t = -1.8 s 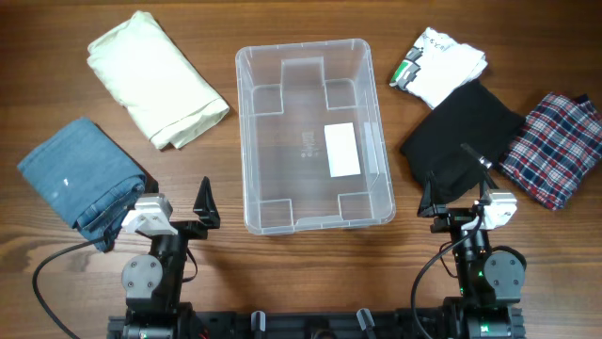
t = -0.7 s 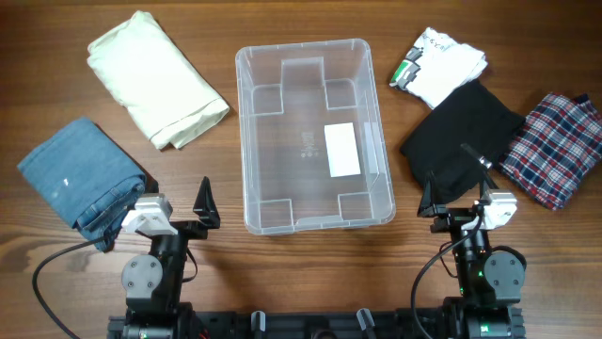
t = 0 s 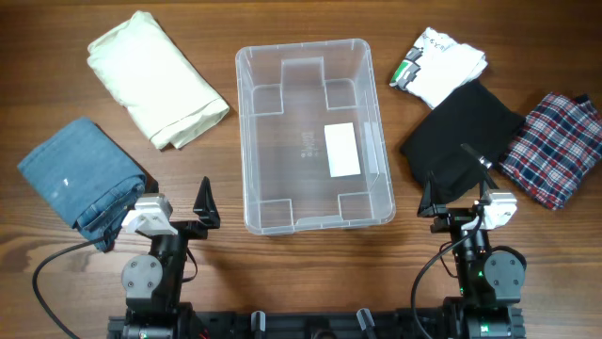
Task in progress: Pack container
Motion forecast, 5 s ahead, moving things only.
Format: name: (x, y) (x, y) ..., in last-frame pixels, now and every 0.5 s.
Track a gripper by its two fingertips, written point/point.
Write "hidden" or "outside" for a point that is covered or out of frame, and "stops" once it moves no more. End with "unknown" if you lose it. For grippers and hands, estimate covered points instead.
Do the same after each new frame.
clear plastic bin: (313, 137) (313, 137) (313, 137) (313, 137) (313, 137) (313, 137) (311, 137) (305, 139) (298, 141) stops
folded black garment: (461, 140) (461, 140) (461, 140) (461, 140) (462, 134) (469, 99) (444, 87) (371, 106) (298, 125) (283, 129) (283, 129)
robot's left gripper: (160, 181)/(208, 178) (163, 182)/(208, 178) (146, 173)/(197, 164) (133, 154)/(191, 144) (133, 157)/(191, 147) (133, 157)/(191, 147) (133, 156)/(191, 146) (134, 159)/(192, 149) (136, 158)/(193, 148) (136, 159)/(193, 148) (137, 165)/(194, 154)
robot's right gripper: (429, 171)/(479, 171) (426, 174)/(470, 179) (439, 158)/(491, 169) (451, 149)/(495, 171) (463, 149)/(495, 177) (454, 154)/(456, 155) (398, 74)/(401, 74) (290, 125)/(293, 124) (288, 117)/(326, 105) (445, 38)/(493, 58) (448, 74)/(475, 99)

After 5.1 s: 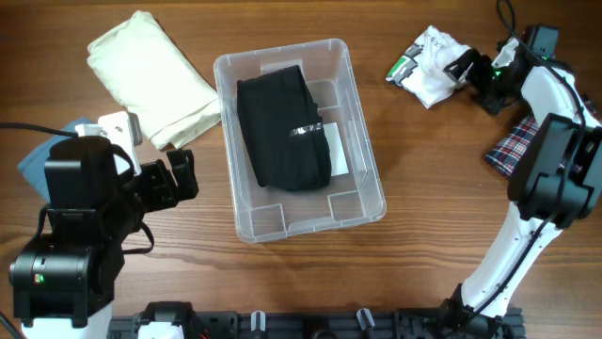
white printed shirt: (433, 66) (422, 68) (393, 71) (320, 134) (278, 184) (276, 189) stops
folded plaid garment: (548, 150) (548, 150) (548, 150) (548, 150) (548, 150) (548, 150) (548, 150) (546, 147) (531, 116) (486, 67) (335, 119)
robot's right gripper: (446, 68)/(472, 93) (436, 75)/(436, 76) (437, 32)/(438, 33) (306, 139)/(307, 138) (271, 187)/(284, 184) (332, 101)/(384, 96) (578, 127)/outside (563, 159)/(589, 197) (549, 140)/(550, 142) (502, 53)/(504, 54) (332, 133)/(335, 132)

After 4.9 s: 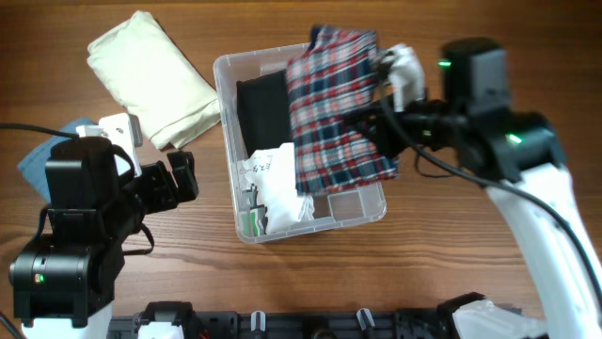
clear plastic bin: (297, 141) (297, 141) (297, 141) (297, 141) (297, 141) (307, 137) (315, 133) stops
folded black garment: (283, 129) (283, 129) (283, 129) (283, 129) (282, 129) (291, 124) (299, 120) stops
white printed shirt: (277, 188) (276, 190) (276, 190) (276, 190) (276, 190) (278, 182) (280, 176) stops
folded plaid garment: (339, 111) (323, 150) (323, 160) (326, 164) (326, 164) (334, 162) (340, 161) stops
folded blue jeans: (83, 181) (83, 181) (83, 181) (83, 181) (83, 181) (83, 181) (83, 181) (83, 181) (83, 181) (84, 180) (95, 165)
robot's left gripper: (137, 168)/(194, 157) (138, 169)/(194, 158) (138, 169)/(194, 159) (138, 169)/(194, 159) (138, 169)/(194, 159) (138, 170)/(195, 159) (138, 169)/(195, 158) (125, 155)/(177, 135) (5, 246)/(8, 193) (60, 220)/(67, 179) (95, 178)/(96, 177)
robot's right gripper: (348, 120)/(351, 118) (323, 151)/(327, 150) (336, 122)/(352, 115) (323, 154)/(323, 154) (326, 112)/(327, 112) (342, 86)/(342, 86) (350, 81)/(351, 80) (404, 99)/(460, 96) (401, 106)/(455, 102) stops

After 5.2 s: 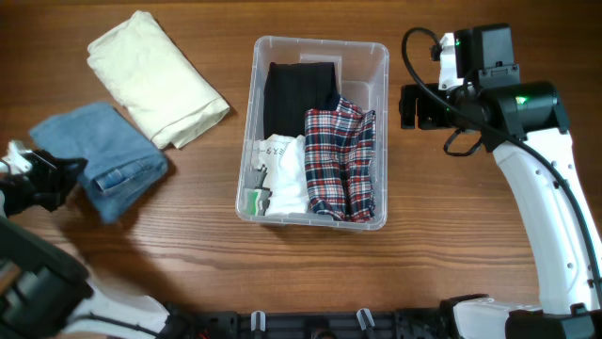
clear plastic bin: (316, 133) (316, 133) (316, 133) (316, 133) (316, 133) (316, 133) (316, 133) (350, 149) (357, 153) stops
folded black garment: (300, 120) (300, 120) (300, 120) hidden hidden (300, 120) (300, 120) (327, 136) (333, 140) stops
white printed shirt: (280, 175) (280, 175) (280, 175) (280, 175) (280, 175) (280, 175) (280, 175) (319, 199) (328, 205) stops
folded plaid garment: (340, 161) (340, 161) (340, 161) (342, 163) (340, 163) (340, 163) (340, 164) (379, 174) (387, 177) stops
folded blue jeans: (101, 157) (199, 83) (287, 77) (329, 85) (340, 96) (313, 124) (312, 127) (344, 148) (346, 151) (339, 149) (337, 148)
robot's left gripper: (87, 164)/(88, 163) (189, 101)/(190, 101) (272, 98)/(273, 98) (323, 100)/(324, 100) (329, 108)/(330, 108) (272, 119)/(313, 106) (301, 113)/(301, 113) (366, 186)/(366, 186) (295, 141)/(331, 151) (87, 109)/(130, 82) (130, 117)/(150, 87)
robot's right gripper: (401, 106)/(455, 103) (416, 100)/(472, 103) (425, 99)/(480, 105) (425, 99)/(480, 105) (425, 99)/(480, 105) (425, 99)/(480, 105) (427, 98)/(482, 104) (427, 97)/(482, 104) (427, 98)/(482, 104) (456, 94)/(509, 111) (451, 100)/(503, 116)

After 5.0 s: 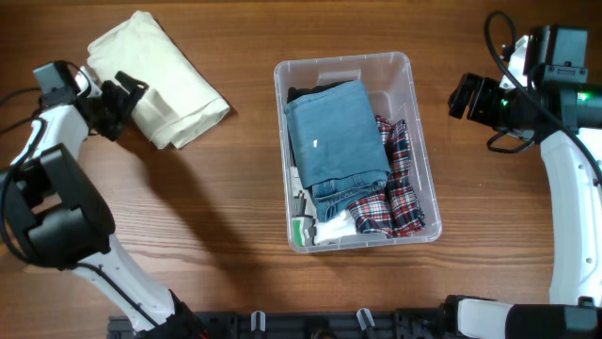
clear plastic bin: (356, 153) (356, 153) (356, 153) (356, 153) (356, 153) (356, 153) (358, 152) (364, 151) (359, 151) (337, 151) (330, 151)
folded black garment: (331, 139) (331, 139) (331, 139) (331, 139) (331, 139) (331, 139) (333, 139) (339, 139) (336, 137) (318, 135) (312, 134)
white printed shirt: (325, 204) (325, 204) (325, 204) (325, 204) (325, 204) (325, 204) (328, 204) (335, 204) (327, 200) (295, 193) (288, 192)
folded plaid garment: (385, 177) (385, 177) (385, 177) (385, 177) hidden hidden hidden hidden (388, 176) (359, 183) (352, 183)
folded blue jeans: (337, 148) (337, 148) (337, 148) (337, 148) (337, 148) (337, 148) (339, 148) (345, 147) (342, 147) (326, 146) (321, 145)
folded cream cloth: (157, 81) (181, 81) (265, 119) (343, 152) (374, 162) (377, 158) (379, 155) (381, 153) (371, 154) (344, 159) (336, 159)
robot's left gripper: (130, 117)/(150, 87) (157, 96)/(158, 96) (198, 54)/(199, 54) (365, 150)/(366, 151) (389, 155)/(390, 156) (388, 142)/(389, 143) (304, 122)/(350, 134) (346, 168)/(346, 168) (314, 154)/(326, 159) (230, 115)/(255, 117) (231, 121)/(255, 122)
robot's right gripper: (451, 100)/(503, 116) (451, 103)/(503, 118) (451, 103)/(503, 118) (449, 105)/(500, 120) (465, 103)/(517, 124) (465, 104)/(517, 125) (465, 105)/(517, 126) (490, 104)/(539, 132) (473, 130)/(516, 155) (400, 167)/(415, 172) (399, 110)/(416, 114)

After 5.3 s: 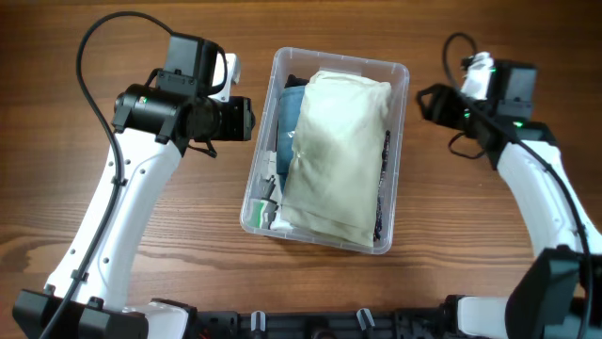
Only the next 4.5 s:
folded black garment: (310, 134) (306, 134) (303, 135) stops
folded blue jeans: (320, 145) (315, 145) (312, 145) (310, 145) stops
robot's left gripper: (230, 122)/(255, 123) (230, 120)/(256, 121) (230, 121)/(255, 122) (220, 118)/(251, 119) (148, 128)/(195, 114) (149, 174)/(200, 168) stops
robot's right gripper: (420, 95)/(444, 101) (398, 81)/(408, 84) (398, 97)/(406, 102) (388, 90)/(400, 89) (436, 91)/(490, 98) (456, 200)/(475, 232) (473, 229)/(445, 272) (467, 180)/(511, 196) (395, 197)/(442, 172) (395, 197)/(442, 172)

